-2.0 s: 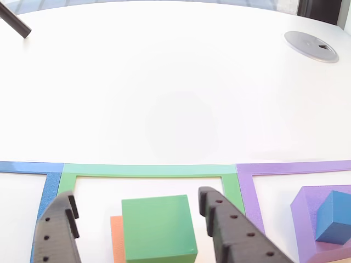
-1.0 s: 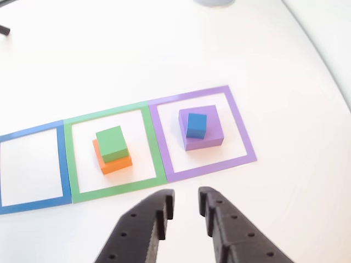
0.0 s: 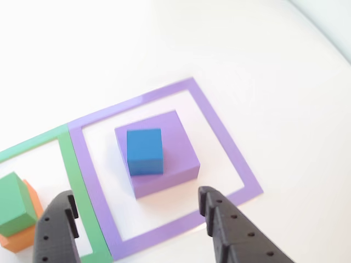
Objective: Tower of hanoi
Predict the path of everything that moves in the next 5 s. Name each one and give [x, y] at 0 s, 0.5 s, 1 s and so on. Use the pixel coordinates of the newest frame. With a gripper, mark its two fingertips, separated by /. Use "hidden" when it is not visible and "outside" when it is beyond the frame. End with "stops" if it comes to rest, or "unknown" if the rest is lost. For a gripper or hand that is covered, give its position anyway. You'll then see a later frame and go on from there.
small blue cube: [145, 152] [143, 202] [139, 212] [147, 213] [157, 211] [166, 210] [170, 209] [172, 209] stops
large purple block: [157, 154] [157, 206] [155, 216] [161, 218] [169, 217] [176, 217] [187, 229] [200, 245] [214, 173] [245, 143] [287, 171]
black two-finger gripper: [67, 192]/[204, 188] [62, 195]/[204, 188] [62, 195]/[204, 188] [77, 193]/[204, 188] [95, 191]/[204, 188] [113, 189]/[204, 188] [125, 189]/[205, 188] [135, 189]/[205, 188] stops

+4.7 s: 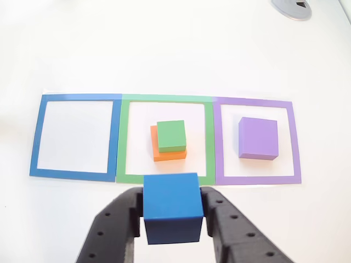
small blue cube: [173, 208] [173, 208] [173, 208] [173, 208] [173, 208] [169, 208] [163, 220] [141, 219] [100, 167] [86, 137] hidden
large purple block: [258, 139] [306, 193] [343, 236] [338, 237] [336, 233] [334, 227] [322, 231] [282, 215] [211, 155] [161, 131] [135, 151]
black two-finger gripper: [138, 189]/[206, 188] [138, 189]/[206, 188] [138, 189]/[206, 188] [138, 189]/[206, 188] [138, 189]/[206, 188] [121, 189]/[205, 188] [88, 190]/[204, 188] [114, 191]/[204, 188] [170, 191]/[204, 188] [148, 195]/[204, 188] [91, 205]/[204, 188]

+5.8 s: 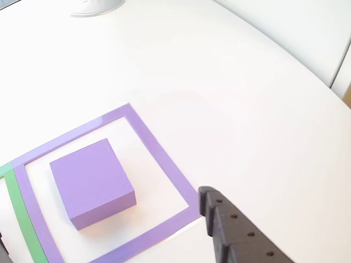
large purple block: [93, 184] [98, 195] [107, 202] [101, 207] [105, 203] [127, 207] [131, 210] [134, 208] [141, 203] stops
black two-finger gripper: [0, 220]/[204, 188] [0, 225]/[204, 188] [0, 225]/[204, 188] [0, 225]/[204, 188] [0, 225]/[204, 188] [0, 223]/[204, 188] [8, 209]/[204, 188] [62, 194]/[204, 188] [71, 192]/[205, 188] stops

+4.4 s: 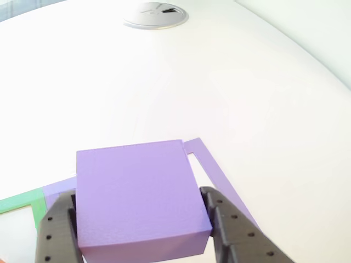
small blue cube: hidden [57, 230] [139, 197] [218, 177] [286, 215] hidden hidden hidden hidden hidden hidden
large purple block: [141, 203] [141, 203] [141, 203] [141, 203] [141, 203] [141, 203] [141, 204] [141, 205] [139, 210] [127, 229] [111, 254]
black two-finger gripper: [71, 192]/[206, 188] [71, 192]/[206, 188] [71, 192]/[206, 188] [71, 192]/[206, 188] [71, 192]/[206, 188] [71, 192]/[206, 188] [71, 192]/[205, 188] [71, 192]/[205, 188] [66, 193]/[204, 188] [37, 199]/[204, 188] [118, 190]/[204, 188]

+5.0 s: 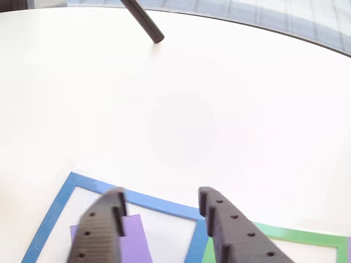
small blue cube: hidden [235, 203] [156, 110] [131, 121] [124, 165] [116, 210] [129, 204] [156, 213] [168, 215] [172, 214] [173, 213]
large purple block: [111, 254] [107, 182] [59, 124] [24, 144] [12, 184] [0, 225] [0, 221] [0, 225] [0, 222] stops
black two-finger gripper: [118, 190]/[204, 188] [171, 191]/[204, 188] [162, 190]/[204, 188] [66, 192]/[204, 188] [49, 196]/[204, 188] [32, 199]/[204, 188] [38, 198]/[204, 188] [46, 196]/[204, 188] [99, 190]/[204, 188] [129, 189]/[205, 188] [138, 189]/[206, 188]

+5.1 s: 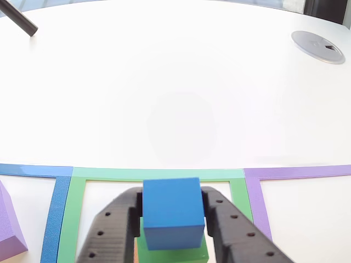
small blue cube: [173, 213] [173, 213] [173, 213] [173, 213] [173, 213] [173, 213] [173, 213] [173, 213] [173, 216] [127, 180] [80, 144]
large purple block: [0, 221] [47, 191] [82, 183] [115, 181] [144, 190] [156, 233] [159, 241] [161, 229] [161, 228] [121, 188] [80, 149]
black two-finger gripper: [138, 189]/[206, 188] [138, 189]/[206, 188] [138, 189]/[206, 188] [138, 189]/[206, 188] [138, 189]/[206, 188] [138, 189]/[206, 188] [138, 189]/[206, 188] [138, 189]/[206, 188] [77, 191]/[205, 188] [120, 191]/[205, 188] [162, 192]/[204, 188]

